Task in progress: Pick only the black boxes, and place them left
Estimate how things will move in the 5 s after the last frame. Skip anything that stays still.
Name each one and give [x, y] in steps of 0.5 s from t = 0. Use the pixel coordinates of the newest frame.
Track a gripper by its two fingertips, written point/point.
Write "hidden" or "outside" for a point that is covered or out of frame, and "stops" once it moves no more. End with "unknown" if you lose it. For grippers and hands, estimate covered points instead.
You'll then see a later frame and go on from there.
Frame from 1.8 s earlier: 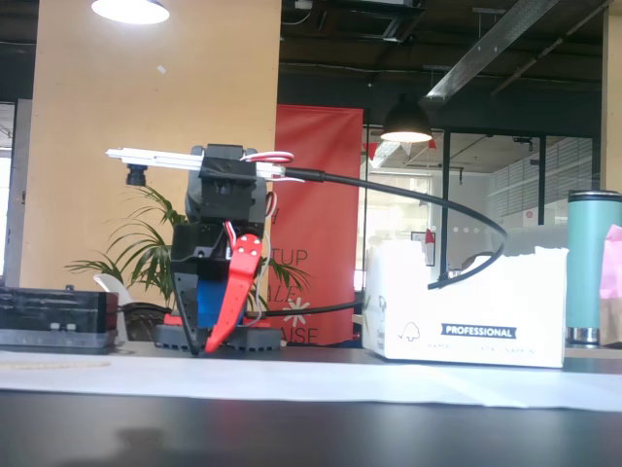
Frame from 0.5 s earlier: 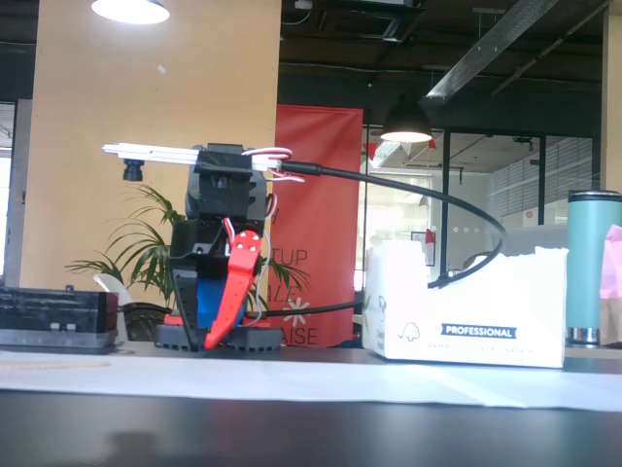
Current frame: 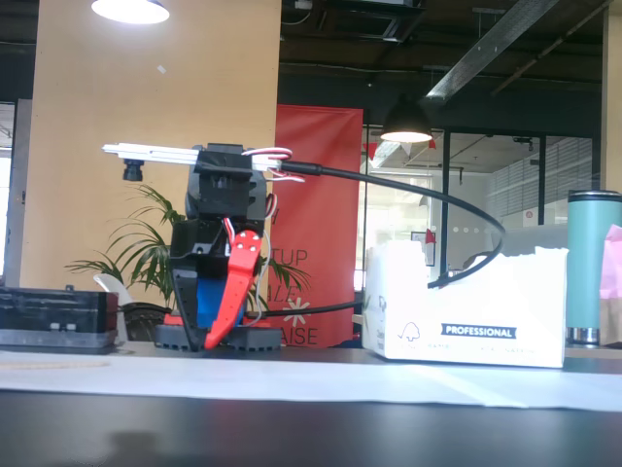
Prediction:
black and white box: hidden hidden hidden hidden hidden hidden [4, 312] [19, 313] [39, 314] [58, 314] [88, 315]
thin wooden stick: [39, 364] [47, 365] [52, 365] [63, 365] [78, 366] [103, 367] [129, 369] [156, 369] [183, 370] [210, 371] [244, 372]
gripper: [201, 358]/[201, 358] [201, 358]/[201, 358] [201, 358]/[201, 358] [202, 327]/[202, 327] [198, 203]/[278, 208] [140, 84]/[237, 114] [56, 41]/[160, 79] [5, 70]/[112, 112] outside/[109, 166] [22, 212]/[163, 237] [56, 282]/[199, 303]

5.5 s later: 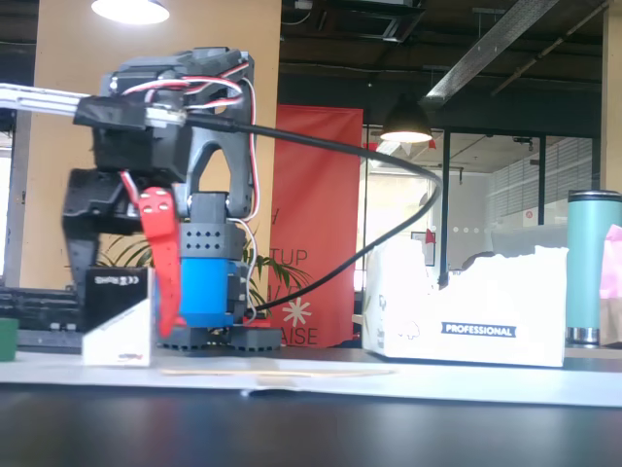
black and white box: [119, 316] [191, 246] [279, 177] [388, 153] [451, 181] [481, 260] [494, 321] stops
black and white box: hidden hidden hidden hidden hidden hidden [13, 307] [38, 310] [64, 311] [91, 313] [122, 314]
green block: [3, 340] [25, 340] [49, 341] [82, 342] [118, 343] [161, 344] [198, 346] [233, 347] [262, 348] [291, 349] [319, 350]
purple block: hidden hidden hidden hidden hidden [9, 354] [42, 355] [87, 356] [128, 358] [165, 359] [203, 360]
thin wooden stick: [278, 373] [309, 374] [341, 375] [374, 375] [412, 376] [457, 378] [496, 379] [533, 381] [563, 382] [588, 383] [607, 384]
gripper: [92, 342]/[161, 349] [172, 314]/[217, 316] [262, 207]/[306, 204] [393, 179]/[432, 168] [434, 207]/[468, 199] [459, 258]/[503, 256] [454, 242]/[525, 240] [378, 148]/[462, 146] [232, 115]/[336, 140] [150, 118]/[276, 162] [91, 166]/[225, 217]

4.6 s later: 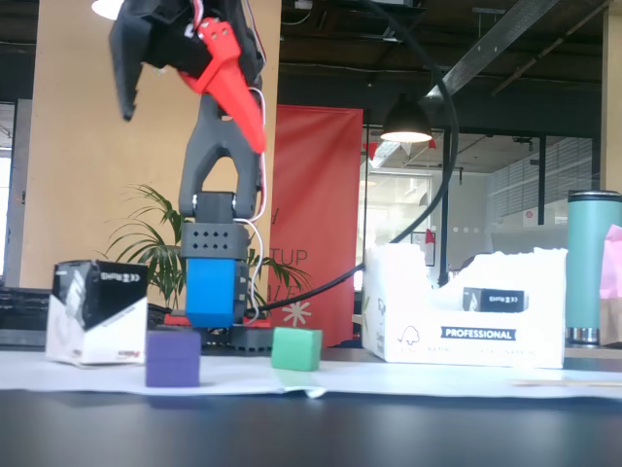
black and white box: [97, 313] [128, 314] [162, 316] [174, 315] [202, 283] [256, 208] [332, 139] [399, 151] [452, 189] [484, 267] [477, 315]
black and white box: hidden hidden hidden hidden hidden hidden hidden hidden [10, 315] [29, 315] [50, 316]
green block: [296, 349] [325, 350] [357, 351] [380, 352] [408, 353] [436, 355] [462, 355] [490, 356] [521, 358] [555, 360] [578, 360]
purple block: [173, 359] [211, 360] [254, 361] [284, 362] [321, 364] [357, 366] [390, 367] [427, 368] [467, 369] [511, 371] [541, 373]
orange block: hidden hidden hidden hidden [4, 340] [15, 340] [37, 341] [67, 342] [100, 343] [135, 344] [161, 345]
flat blue plastic piece: hidden [2, 373] [8, 373] [29, 374] [61, 376] [97, 377] [131, 378] [169, 379] [209, 380] [254, 381] [286, 383]
thin wooden stick: [593, 383] [610, 384] [618, 386] hidden hidden hidden hidden hidden hidden hidden hidden
gripper: [136, 127]/[265, 173] [85, 189]/[219, 236] [86, 303]/[220, 335] [150, 376]/[203, 381] [181, 361]/[224, 364] [232, 250]/[272, 254] [337, 164]/[373, 160] [424, 157]/[455, 146] [436, 230]/[469, 227] [461, 281]/[508, 281] [470, 261]/[549, 257]

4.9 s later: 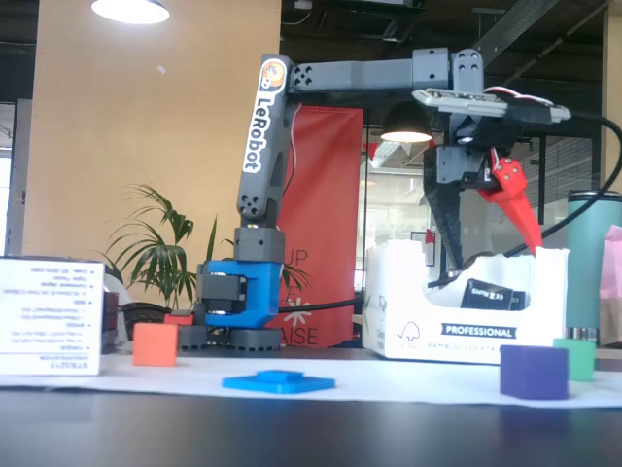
black and white box: [45, 316] [73, 317] [100, 318] [134, 319] [170, 321] [203, 322] [237, 324] [253, 304] [265, 280] [265, 233] [234, 113]
green block: [573, 360] [598, 361] [613, 361] hidden hidden hidden hidden hidden hidden hidden hidden
purple block: [535, 373] [567, 374] [594, 374] [614, 375] hidden hidden hidden hidden hidden hidden hidden
orange block: [155, 344] [183, 345] [206, 346] [235, 347] [265, 348] [292, 349] [320, 350] [349, 351] [379, 352] [407, 353] [432, 354]
flat blue plastic piece: [279, 382] [313, 383] [341, 384] [377, 385] [414, 387] [447, 388] [481, 389] [518, 390] [555, 391] [590, 392] [612, 392]
gripper: [464, 272]/[546, 271] [458, 170]/[545, 140] [362, 126]/[458, 73] [305, 159]/[388, 115] [267, 177]/[349, 142] [232, 204]/[307, 179] [200, 255]/[262, 253] [220, 330]/[287, 353] [268, 344]/[301, 353] [241, 261]/[285, 263] [211, 128]/[257, 126]

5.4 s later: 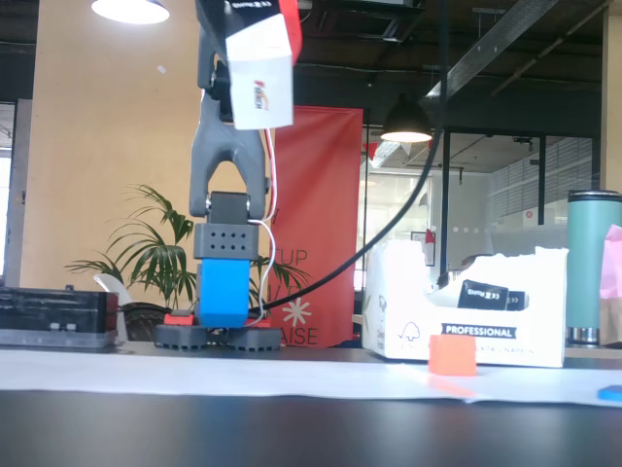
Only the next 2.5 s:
black and white box: [259, 60] [380, 93] [412, 180] [415, 234] [417, 275] [420, 317]
orange block: [452, 355] [488, 357] [518, 358] [536, 358] [551, 359] [566, 359]
gripper: [240, 80]/[284, 78] [373, 109]/[408, 98] [401, 210]/[430, 203] [408, 257]/[451, 247] [399, 210]/[461, 195] [266, 115]/[267, 114]

